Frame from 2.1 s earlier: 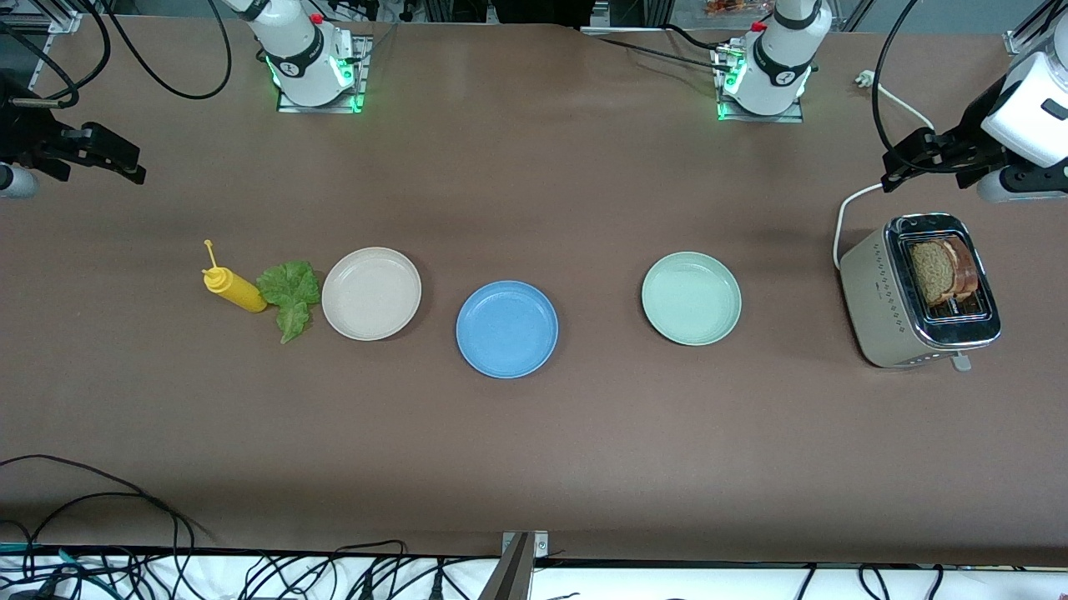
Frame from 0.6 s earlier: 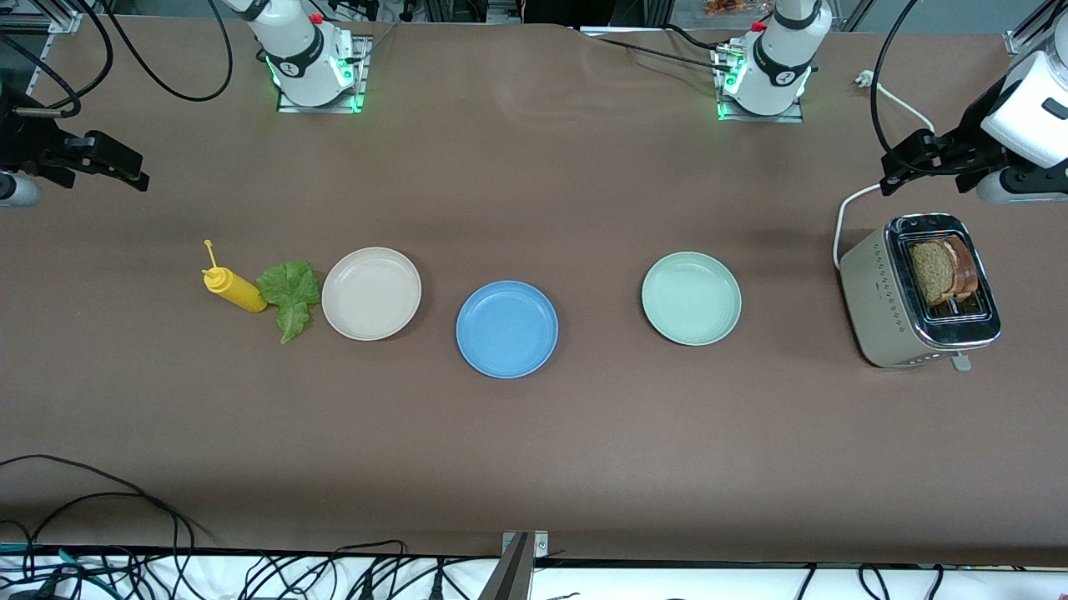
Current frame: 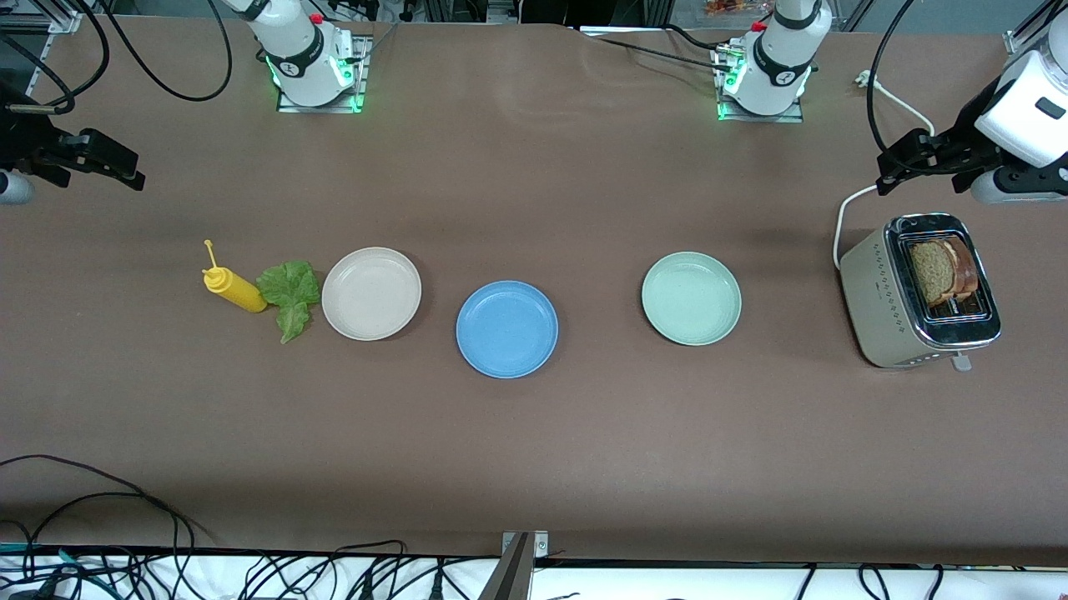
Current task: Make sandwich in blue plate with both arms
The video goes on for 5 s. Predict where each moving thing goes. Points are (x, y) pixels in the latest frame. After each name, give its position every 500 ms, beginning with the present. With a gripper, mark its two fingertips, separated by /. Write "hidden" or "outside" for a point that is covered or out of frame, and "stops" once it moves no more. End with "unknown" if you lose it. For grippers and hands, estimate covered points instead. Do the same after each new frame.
robot's left gripper: (882, 188)/(952, 186) (880, 188)/(950, 186) (885, 189)/(956, 186) (886, 189)/(958, 186) (887, 189)/(959, 186) (887, 189)/(958, 186) (883, 189)/(955, 186) (881, 191)/(953, 189) (901, 205)/(974, 201) (941, 198)/(1015, 189) (942, 215)/(1008, 203)

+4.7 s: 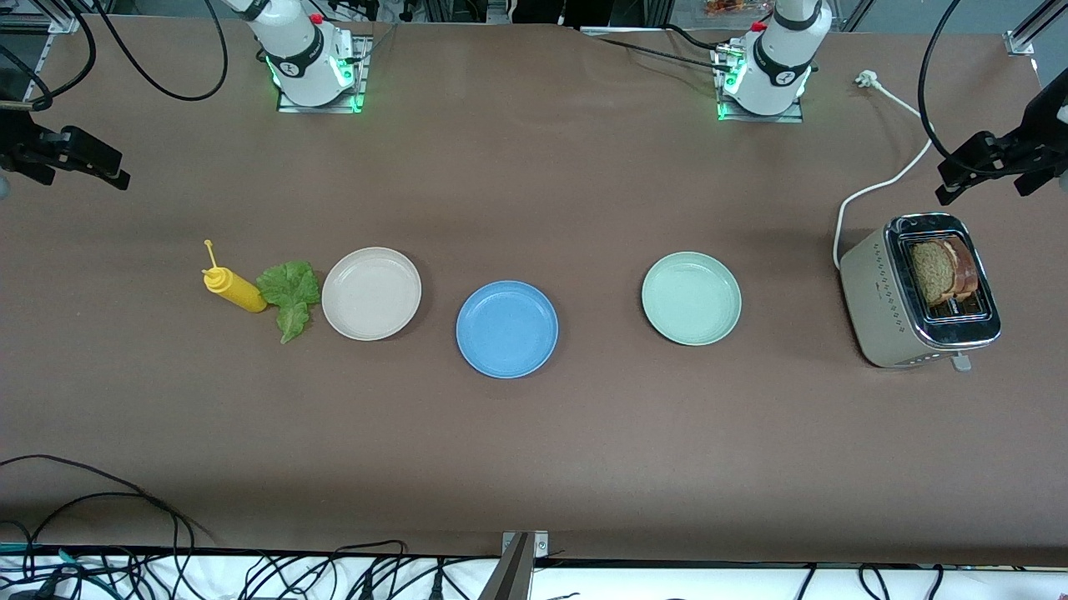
robot's left gripper: (942, 198)/(1015, 190) (939, 227)/(1001, 214) (921, 248)/(978, 236) (917, 271)/(974, 265) (909, 280)/(965, 276) (915, 274)/(969, 271) (909, 271)/(961, 268) (916, 271)/(969, 270) (918, 270)/(971, 270) (895, 278)/(943, 278) (905, 272)/(938, 272)

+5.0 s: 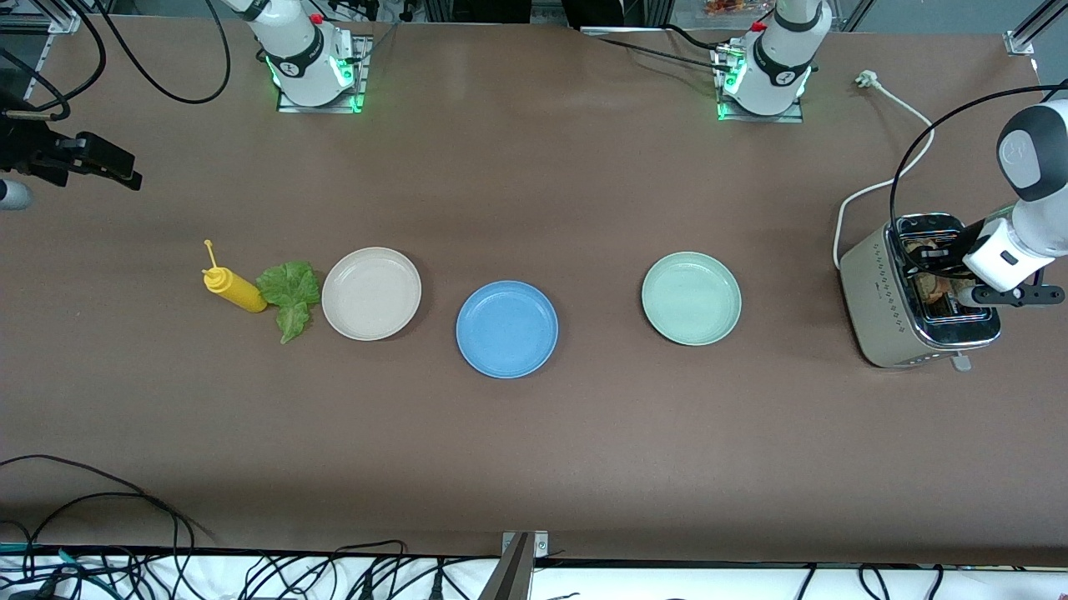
bread slice: (928, 275) (926, 273) (921, 265) (935, 253) (940, 245) (887, 251) (786, 266) (675, 286) (580, 312) (516, 336) (483, 335)
robot's left gripper: (907, 272)/(937, 272) (919, 270)/(930, 270) (926, 257)/(934, 257) (943, 244)/(949, 244) (966, 233)/(973, 233) (920, 238)/(926, 239) (803, 252)/(808, 252) (684, 276)/(688, 276) (591, 301)/(596, 301) (523, 333)/(528, 333) (489, 324)/(494, 324)

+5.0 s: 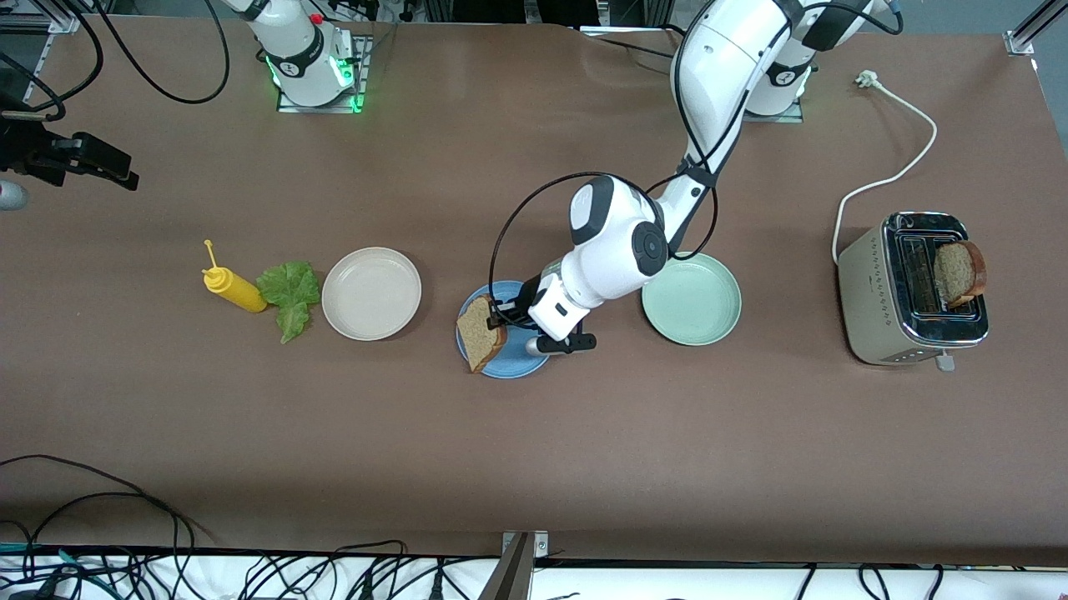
bread slice: (481, 333) (476, 329) (485, 321) (491, 328) (492, 330) (488, 331) (484, 336) (496, 342) stops
robot's left gripper: (488, 323)/(493, 323) (484, 319)/(488, 319) (496, 310)/(501, 310) (501, 318)/(505, 318) (501, 321)/(505, 320) (496, 321)/(500, 321) (492, 326)/(496, 325) (514, 351)/(540, 351) (573, 369)/(610, 367) (668, 352)/(702, 351) (773, 319)/(820, 324)
robot's right gripper: (64, 180)/(132, 184) (64, 180)/(132, 184) (64, 180)/(132, 184) (64, 180)/(132, 184) (64, 180)/(132, 184) (64, 180)/(132, 184) (64, 180)/(132, 184) (64, 180)/(132, 184) (64, 180)/(132, 184) (65, 179)/(133, 183) (90, 188)/(155, 190)

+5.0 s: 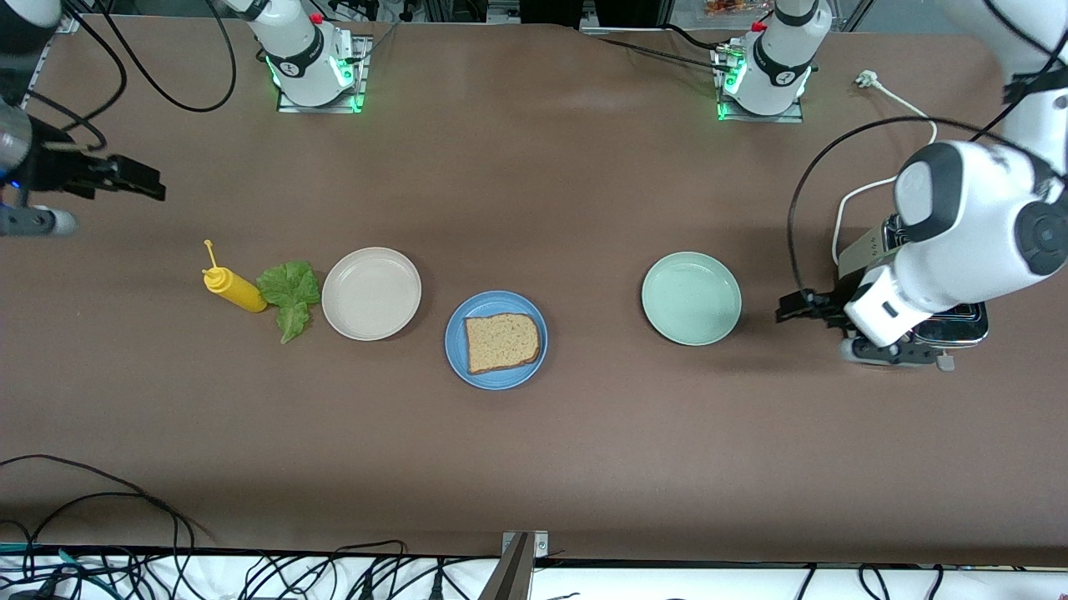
green lettuce leaf: (289, 297) (289, 297) (289, 297) (289, 297) (289, 297) (289, 297) (287, 294) (273, 285) (310, 286) (404, 316) (477, 348)
robot's left gripper: (779, 316)/(826, 321) (845, 275)/(901, 279) (867, 237)/(929, 238) (893, 194)/(959, 192) (904, 179)/(974, 177) (902, 181)/(972, 180) stops
robot's right gripper: (94, 192)/(159, 194) (166, 279)/(224, 276) (227, 319)/(272, 312) (253, 325)/(290, 316) (260, 314)/(284, 309) (272, 311)/(289, 307) (280, 307)/(281, 306) (255, 288)/(256, 287) (281, 292)/(282, 292) (387, 325)/(388, 325) (469, 358)/(471, 358)

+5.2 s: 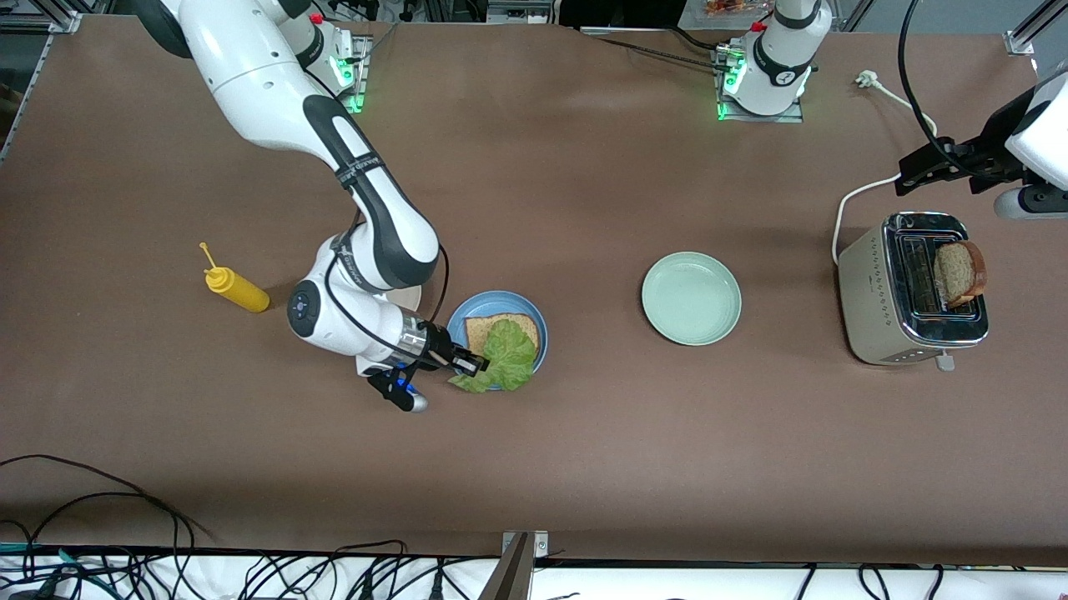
robot's left gripper: (900, 188)/(969, 186) (905, 188)/(974, 186) (905, 188)/(974, 186) (905, 189)/(974, 186) (904, 189)/(973, 186) (899, 189)/(968, 185) (897, 188)/(966, 185) (896, 188)/(965, 185) (882, 186)/(951, 184) stops
robot's right gripper: (483, 365)/(484, 365) (489, 347)/(495, 351) (451, 339)/(485, 352) (383, 315)/(434, 318) (307, 282)/(364, 279) (219, 249)/(276, 236) (121, 252)/(171, 222) (107, 282)/(139, 241) (153, 313)/(171, 269) (188, 316)/(202, 275) (223, 308)/(232, 268)

